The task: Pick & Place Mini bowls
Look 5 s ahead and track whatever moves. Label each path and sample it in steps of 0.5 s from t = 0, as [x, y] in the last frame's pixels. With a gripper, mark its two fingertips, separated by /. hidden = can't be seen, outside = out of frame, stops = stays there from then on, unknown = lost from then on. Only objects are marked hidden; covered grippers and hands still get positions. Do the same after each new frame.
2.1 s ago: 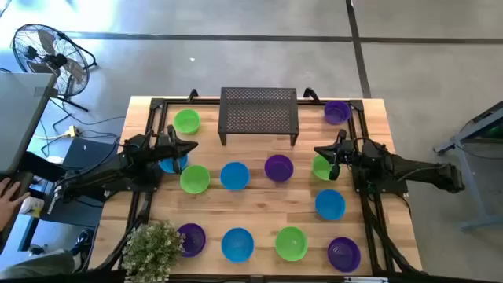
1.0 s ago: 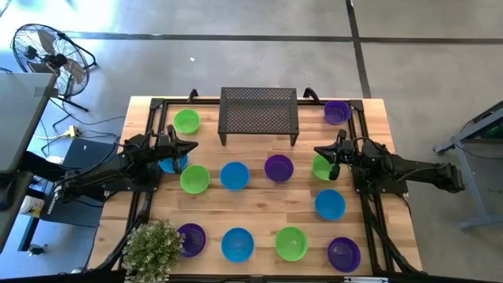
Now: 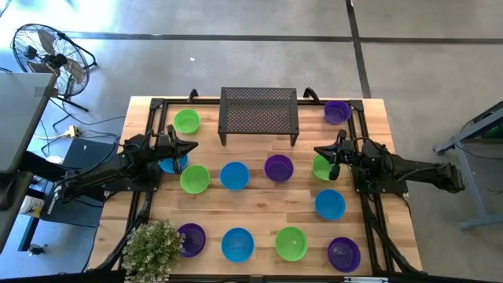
green mini bowl: [325, 167] [325, 167] [325, 167] [325, 167] [325, 167] hidden hidden hidden [309, 140] hidden hidden
robot's right gripper: [314, 149]/[314, 149] [317, 142]/[317, 142] [321, 143]/[321, 143] [308, 157]/[308, 157] [300, 167]/[300, 166] [311, 174]/[315, 169] [314, 175]/[319, 171] [314, 176]/[314, 175] [304, 159]/[304, 159] [288, 111]/[288, 111] [284, 102]/[284, 102]

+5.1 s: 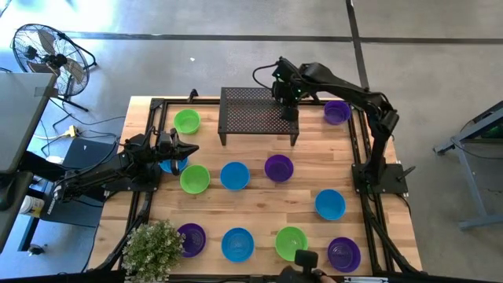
robot's left gripper: [199, 148]/[199, 149] [199, 148]/[199, 148] [199, 148]/[199, 148] [199, 148]/[199, 148] [199, 148]/[199, 148] [199, 149]/[199, 149] [199, 150]/[199, 150] [199, 149]/[199, 149] [205, 143]/[205, 143] [220, 157]/[220, 157] [229, 178]/[229, 178]
robot's right gripper: [285, 103]/[285, 103] [282, 104]/[282, 103] [283, 102]/[283, 102] [281, 105]/[282, 103] [282, 103]/[282, 103] [279, 101]/[280, 96] [279, 113]/[279, 112] [293, 133]/[293, 133] [300, 135]/[300, 135] stops

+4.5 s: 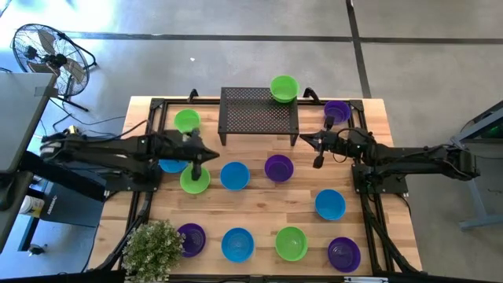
blue mini bowl: [235, 176] [235, 176] [235, 176] [235, 171] [234, 147] [233, 122] [237, 101] [240, 90] stops
robot's left gripper: [220, 157]/[220, 157] [229, 178]/[229, 178] [235, 182]/[236, 189] [233, 186]/[234, 193] [233, 187]/[233, 187] [238, 146]/[238, 146] [243, 112]/[243, 112] [245, 101]/[245, 101] [247, 103]/[247, 103] [244, 99]/[245, 104] [243, 96]/[245, 103]

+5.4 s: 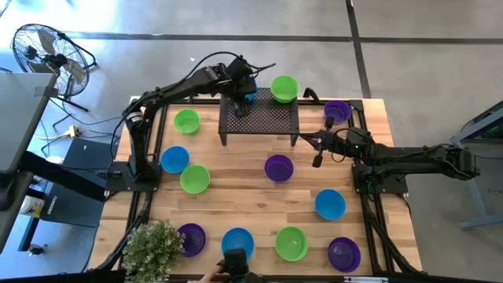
robot's left gripper: [247, 94]/[249, 101] [241, 92]/[241, 92] [226, 107]/[226, 108] [224, 111]/[224, 111] [225, 112]/[225, 112] [225, 112]/[225, 112] [228, 127]/[228, 127] [232, 140]/[232, 140] [224, 148]/[224, 148] stops
robot's right gripper: [299, 135]/[299, 134] [306, 112]/[306, 112] [308, 89]/[308, 89] [303, 86]/[303, 86] [297, 88]/[297, 88] [292, 91]/[292, 91] [296, 100]/[296, 100] [301, 125]/[301, 125] [305, 143]/[305, 143] [295, 168]/[297, 162] [282, 184]/[281, 177]

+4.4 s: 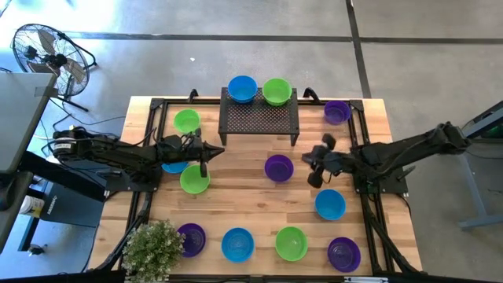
purple mini bowl: [279, 168] [279, 167] [278, 167] [280, 163] [281, 162] [279, 163] [263, 143] [259, 119] [259, 112] stops
robot's right gripper: [299, 161]/[301, 157] [283, 183]/[282, 175] [283, 180]/[282, 176] [282, 177]/[282, 175] [282, 176]/[282, 176] [283, 179]/[283, 179] [266, 164]/[266, 164] [262, 131]/[262, 131] [262, 126]/[262, 126] stops

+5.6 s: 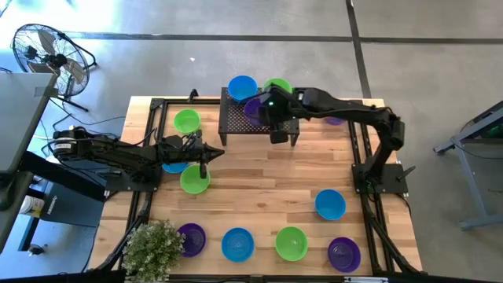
green mini bowl: [195, 179] [195, 179] [195, 179] [195, 179] [195, 179] [195, 179] [195, 179] [206, 175] [217, 170] [247, 159] [256, 158]
robot's left gripper: [225, 152]/[225, 152] [225, 152]/[225, 152] [224, 153]/[224, 153] [228, 156]/[228, 156] [230, 160]/[230, 160] [215, 172]/[215, 174] [198, 186]/[201, 196] [197, 191]/[198, 193] [222, 183]/[222, 183] [253, 175]/[253, 175] [260, 172]/[260, 173]
robot's right gripper: [264, 122]/[264, 115] [276, 128]/[276, 128] [293, 142]/[293, 142] [296, 143]/[296, 143] stops

